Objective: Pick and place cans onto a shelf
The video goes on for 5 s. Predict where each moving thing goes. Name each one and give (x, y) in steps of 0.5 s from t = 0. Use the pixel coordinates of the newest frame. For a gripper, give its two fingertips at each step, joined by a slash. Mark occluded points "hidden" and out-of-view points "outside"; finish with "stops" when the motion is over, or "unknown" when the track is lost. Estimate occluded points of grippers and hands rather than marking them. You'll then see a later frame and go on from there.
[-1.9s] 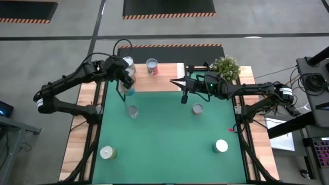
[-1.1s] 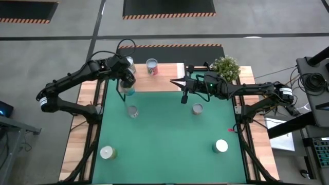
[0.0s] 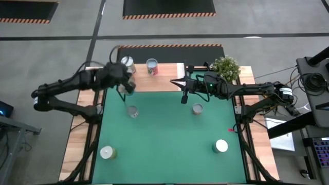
robot's left gripper: (132, 74)/(132, 74) (143, 110)/(143, 110) (146, 125)/(146, 125) (148, 128)/(148, 128) (142, 126)/(142, 126) (134, 124)/(134, 124) (133, 115)/(134, 116) (123, 111)/(132, 113) (127, 111)/(137, 113) stops

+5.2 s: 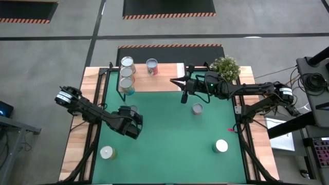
small silver can: (134, 111) (135, 113) (137, 115) (137, 115) (137, 116) (145, 118) (154, 112) (159, 92) (164, 80) (167, 78) (168, 78)
robot's left gripper: (128, 112)/(136, 113) (130, 114)/(137, 116) (132, 116)/(139, 118) (132, 115)/(139, 117) (132, 116)/(139, 118) (139, 118)/(146, 123) (149, 112)/(155, 119) (153, 88)/(160, 94) (161, 76)/(167, 81) stops
robot's right gripper: (170, 80)/(170, 80) (170, 80)/(170, 80) (170, 80)/(170, 80) (170, 81)/(170, 80) (170, 81)/(170, 80) (173, 81)/(173, 81) (181, 84)/(181, 84) (185, 85)/(185, 85) stops

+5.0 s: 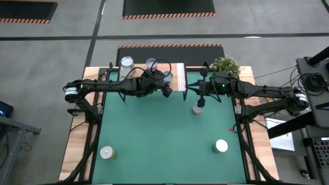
small silver can: (168, 78) (167, 78) (167, 78) (167, 78) (167, 78) (167, 78) (167, 78) hidden hidden hidden (171, 70)
robot's left gripper: (162, 76)/(169, 82) (162, 76)/(169, 82) (169, 92)/(172, 102) (164, 122)/(163, 130) (143, 119)/(143, 120) (133, 109)/(133, 109) (130, 107)/(130, 107) stops
robot's right gripper: (185, 86)/(185, 86) (185, 86)/(185, 86) (185, 87)/(185, 87) (183, 87)/(183, 87) (179, 82)/(179, 82) (168, 80)/(168, 80) (164, 77)/(164, 77) (165, 76)/(166, 76) (169, 70)/(169, 70) (168, 65)/(168, 65) (174, 81)/(174, 81)

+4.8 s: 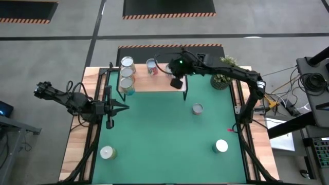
small can with orange label: (197, 109) (197, 109) (197, 109) (197, 109) (197, 109) (197, 109) (197, 108) (197, 108) (197, 108) (196, 108) (197, 101)
robot's right gripper: (170, 71)/(170, 71) (183, 93)/(183, 93) (200, 105)/(200, 105) (200, 106)/(200, 106) (196, 108)/(200, 102) (194, 113)/(197, 103) (194, 112)/(198, 103) (195, 111)/(199, 101) (196, 112)/(199, 102) (195, 112)/(197, 105) (196, 104)/(200, 96)

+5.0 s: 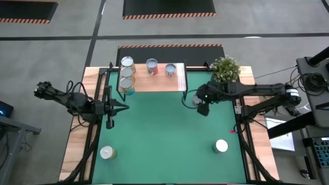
small can with orange label: (197, 101) (186, 85) (173, 83) stops
robot's right gripper: (196, 104)/(200, 96) (186, 90)/(189, 81) (172, 88)/(174, 80) (171, 85)/(175, 77) (170, 87)/(174, 77) (169, 86)/(173, 77) (168, 80)/(172, 71) (157, 73)/(160, 64) (151, 61)/(151, 61) (151, 62)/(151, 62) (150, 63)/(150, 63)

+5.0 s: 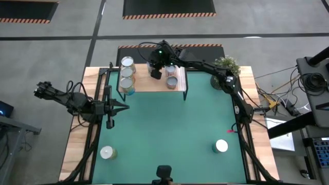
can with red label: (153, 67) (153, 72) (152, 78) (152, 82) stops
robot's right gripper: (150, 63)/(150, 63) (150, 71)/(150, 71) (149, 79)/(149, 79) (150, 81)/(150, 80) (150, 77)/(150, 77) (157, 90)/(157, 89) (169, 112)/(169, 112) (191, 117)/(191, 117) (219, 140)/(219, 140) (222, 143)/(223, 143) (221, 148)/(228, 145)

